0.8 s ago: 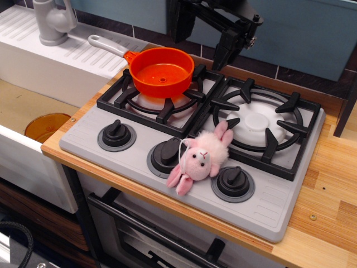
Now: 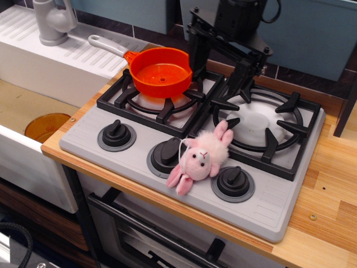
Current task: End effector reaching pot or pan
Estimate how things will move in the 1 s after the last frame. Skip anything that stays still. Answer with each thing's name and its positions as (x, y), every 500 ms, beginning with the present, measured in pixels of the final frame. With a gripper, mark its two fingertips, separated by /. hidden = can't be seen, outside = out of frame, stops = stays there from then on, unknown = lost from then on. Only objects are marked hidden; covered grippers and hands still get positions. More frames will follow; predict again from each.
black robot gripper: (195, 70)/(233, 95) (186, 53)/(220, 75) (179, 75)/(213, 98)

